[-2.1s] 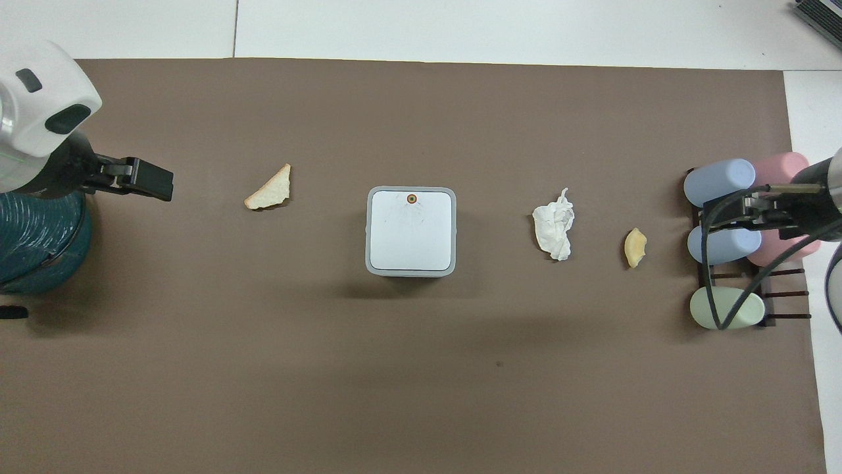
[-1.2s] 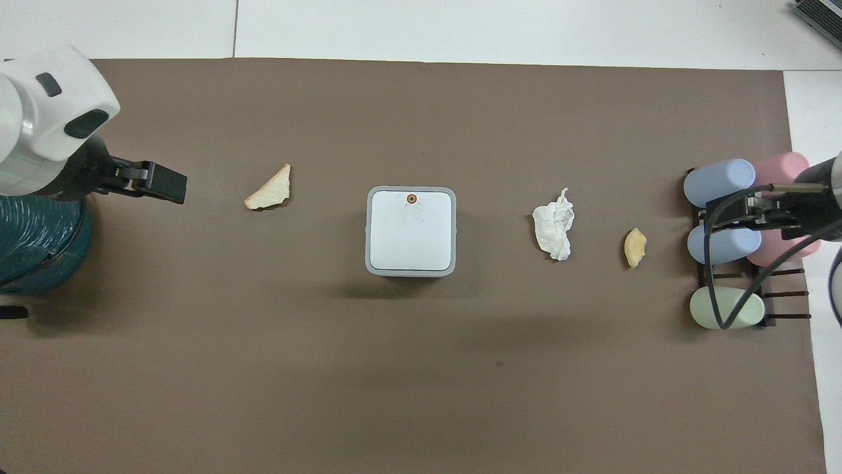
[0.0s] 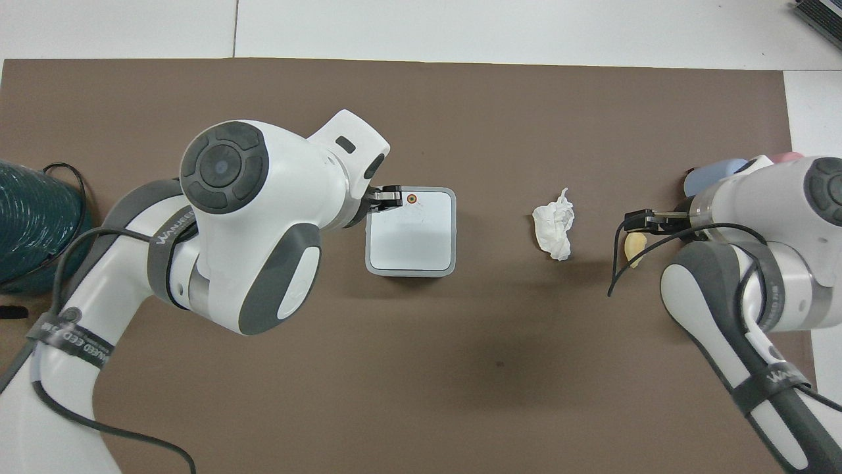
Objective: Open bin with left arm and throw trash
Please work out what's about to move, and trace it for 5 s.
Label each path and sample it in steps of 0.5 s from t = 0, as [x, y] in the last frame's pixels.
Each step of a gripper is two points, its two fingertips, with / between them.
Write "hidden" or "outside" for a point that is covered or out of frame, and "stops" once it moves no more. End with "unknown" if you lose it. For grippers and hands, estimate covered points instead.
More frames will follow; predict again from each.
triangular bread piece: hidden hidden [271, 191] [271, 191] [271, 191] [271, 191] [271, 191] [271, 191] [270, 193] [263, 184] [264, 172]
small bread crust: [635, 246] [635, 246] [635, 246] [635, 243] [608, 222] [564, 197] [493, 206] [454, 211] [456, 212] [447, 212] [402, 221]
robot's left gripper: [373, 202]/[373, 202] [403, 202]/[402, 202] [413, 208]/[412, 208] [352, 192]/[351, 192] [282, 169]/[277, 169] [273, 148]/[230, 152] [291, 160]/[242, 162] [289, 190]/[246, 176] [285, 198]/[262, 190] [276, 183]/[260, 177] [264, 167]/[260, 166]
robot's right gripper: [684, 231]/[632, 227] [665, 240]/[619, 235] [656, 248]/[619, 244] [637, 247]/[632, 246] [626, 213]/[623, 213] [566, 197]/[563, 197] [494, 206]/[490, 205] [454, 212]/[451, 211] [462, 216]/[430, 207] [458, 216]/[418, 205] [449, 224]/[403, 209]

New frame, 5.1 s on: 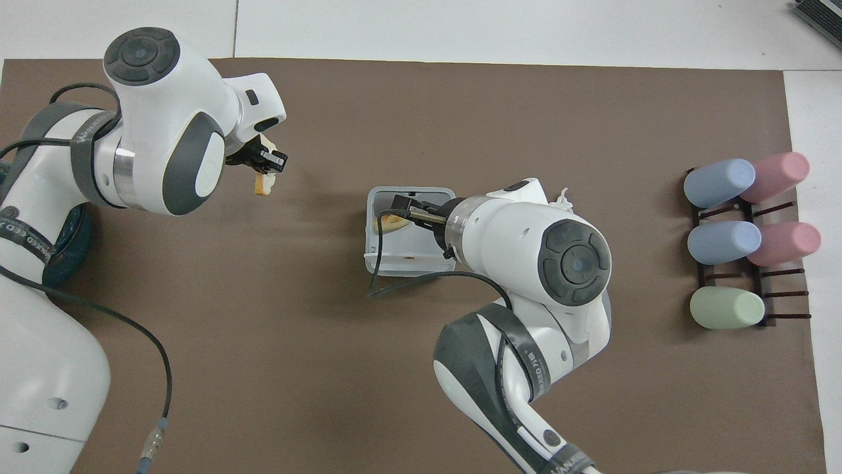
triangular bread piece: [264, 170] [333, 188] [404, 223] [402, 229] stops
crumpled white tissue: [554, 226] [554, 226] [554, 226] [554, 226] [558, 224] [531, 211] [461, 205] [409, 213] [396, 220] stops
robot's left gripper: [264, 166]/[260, 164] [334, 180]/[330, 179] [401, 212]/[396, 212] [418, 217]/[391, 218] [413, 218]/[356, 222] [251, 173]/[185, 179] [126, 185]/[48, 187] [156, 200]/[80, 197] [154, 207]/[78, 204] stops
robot's right gripper: [450, 224]/[403, 208] [522, 190]/[475, 178] [575, 205]/[530, 201] [575, 221]/[537, 225] [556, 220]/[545, 222] [529, 204]/[526, 204] [458, 196]/[452, 194] [414, 212]/[390, 203] [436, 217]/[388, 199] [551, 219]/[496, 208] [684, 237]/[622, 233]

